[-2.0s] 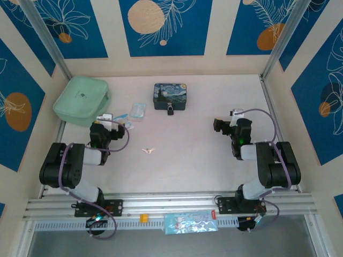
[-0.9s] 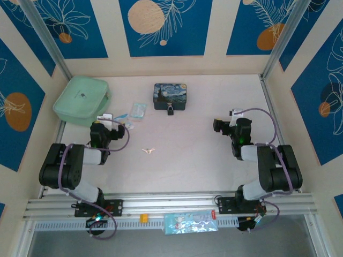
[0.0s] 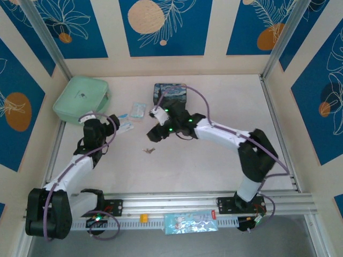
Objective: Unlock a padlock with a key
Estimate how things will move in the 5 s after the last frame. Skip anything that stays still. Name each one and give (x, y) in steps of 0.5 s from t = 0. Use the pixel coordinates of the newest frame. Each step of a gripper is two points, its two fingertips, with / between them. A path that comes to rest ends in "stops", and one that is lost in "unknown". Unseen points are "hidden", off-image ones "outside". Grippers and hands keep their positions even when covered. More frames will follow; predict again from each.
small keys on a ring: (148, 151) hidden hidden (151, 151) (160, 153) (173, 154) (179, 151) hidden hidden (183, 148) (181, 143)
left gripper: (116, 118)/(117, 120) (116, 119)/(117, 121) (120, 121)/(121, 122) (132, 125)/(133, 127) (144, 134)/(146, 136) (150, 130)/(151, 132) (156, 126)/(157, 128) (158, 124)/(159, 126) (156, 123)/(157, 125) (158, 122)/(159, 124) (163, 122)/(164, 124)
right gripper: (150, 139)/(148, 136) (149, 151)/(144, 147) (150, 152)/(147, 149) (153, 152)/(151, 150) (162, 153)/(161, 152) (173, 152)/(172, 150) (178, 150)/(177, 145) (181, 149)/(179, 144) (181, 149)/(180, 146) (182, 147)/(181, 144) (181, 139)/(181, 137)

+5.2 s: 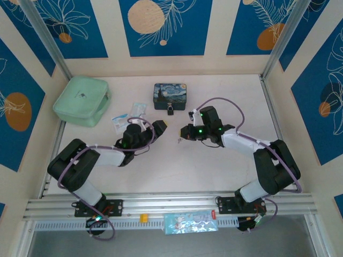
small keys on a ring: (180, 140) (185, 156) (185, 156) (185, 156) (184, 155) (183, 152) hidden hidden (184, 150) stops
left gripper: (166, 123)/(167, 124) (162, 122)/(163, 123) (162, 122)/(163, 124) (161, 121)/(162, 123) (160, 121)/(161, 123) (167, 131)/(168, 132) (168, 132)/(169, 134) (167, 131)/(168, 133) stops
right gripper: (181, 135)/(180, 133) (183, 149)/(182, 142) (184, 155)/(182, 149) (186, 157)/(185, 154) (186, 155)/(184, 153) (185, 151)/(184, 149) (184, 151)/(183, 148) stops

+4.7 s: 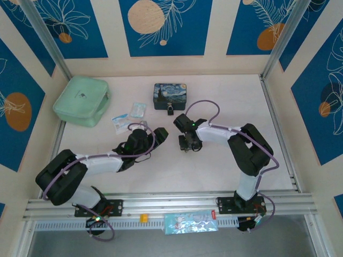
small keys on a ring: (184, 150) (183, 152) (183, 152) (184, 152) (184, 151) (182, 148) (179, 145) (177, 140) (176, 138) (177, 141) (181, 149)
left gripper: (167, 130)/(168, 131) (166, 129)/(167, 131) (165, 128)/(166, 130) (163, 128)/(164, 130) (162, 128)/(163, 130) (163, 129)/(165, 131) (165, 130)/(166, 132) (168, 129)/(169, 131) (171, 129)/(168, 138) (173, 128)/(166, 144) (172, 127)/(164, 144)
right gripper: (184, 149)/(183, 146) (184, 150)/(181, 146) (185, 150)/(182, 147) (186, 151)/(183, 148) (187, 151)/(184, 149) (184, 148)/(182, 146) (182, 145)/(181, 144) (180, 140)/(179, 138) (178, 137)/(177, 134) (178, 139)/(177, 136) (180, 147)/(178, 143)

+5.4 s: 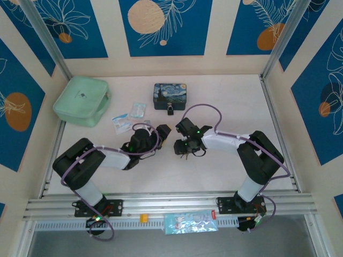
small keys on a ring: (184, 156) (184, 156) (184, 156) (184, 153) (183, 147) (179, 141) (177, 139) (175, 134) (176, 130) stops
left gripper: (171, 127)/(163, 144) (170, 127)/(163, 144) (170, 127)/(162, 144) (170, 128)/(163, 144) (174, 129)/(167, 145) (177, 129)/(170, 144) (177, 134)/(176, 137) (174, 127)/(174, 130) (175, 123)/(175, 125) (177, 120)/(177, 122) (177, 118)/(174, 126)
right gripper: (182, 154)/(178, 149) (184, 155)/(180, 150) (184, 155)/(182, 152) (185, 152)/(184, 150) (185, 147)/(184, 145) (182, 140)/(181, 138) (180, 139)/(180, 137) (182, 136)/(182, 130) (181, 132)/(181, 126) (178, 127)/(178, 125) (177, 128)/(177, 126)

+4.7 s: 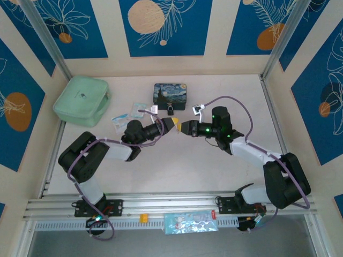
small keys on a ring: (177, 128) (177, 129) (171, 130) (167, 132) hidden hidden (167, 122) (174, 117) (174, 112) (173, 114) (173, 116)
left gripper: (177, 120)/(177, 122) (177, 116)/(171, 128) (172, 118)/(166, 130) (167, 120)/(162, 132) (165, 122)/(162, 131) (164, 125)/(163, 128) (166, 118)/(166, 120) (172, 109)/(173, 111) (172, 105)/(173, 107) stops
right gripper: (177, 127)/(177, 125) (177, 129)/(177, 127) (171, 131)/(171, 129) (168, 133)/(168, 131) (166, 134)/(168, 131) (165, 135)/(168, 131) (184, 119)/(185, 114) (181, 112)/(182, 108) (175, 113)/(176, 111) stops

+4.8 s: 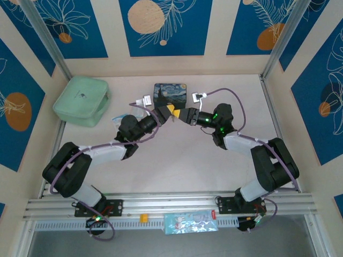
small keys on a ring: (173, 116) (174, 115) (175, 115) (192, 119) (213, 125) stops
Starry Night tin box: (170, 96) (170, 96) (170, 96) (170, 96) (170, 96) (170, 96) (170, 96) (171, 96) (171, 96) (168, 99) (164, 103)
left gripper: (173, 107)/(174, 109) (175, 106)/(175, 109) (176, 106)/(176, 109) (160, 101)/(162, 106) (158, 108)/(160, 115) (170, 107)/(170, 117) (171, 106)/(171, 116) (171, 107)/(171, 114) (172, 109)/(172, 113) (171, 111)/(171, 115) (168, 115)/(168, 119)
right gripper: (173, 114)/(173, 111) (174, 114)/(175, 111) (176, 114)/(177, 111) (193, 118)/(194, 116) (214, 125)/(214, 123) (217, 127)/(217, 125) stops

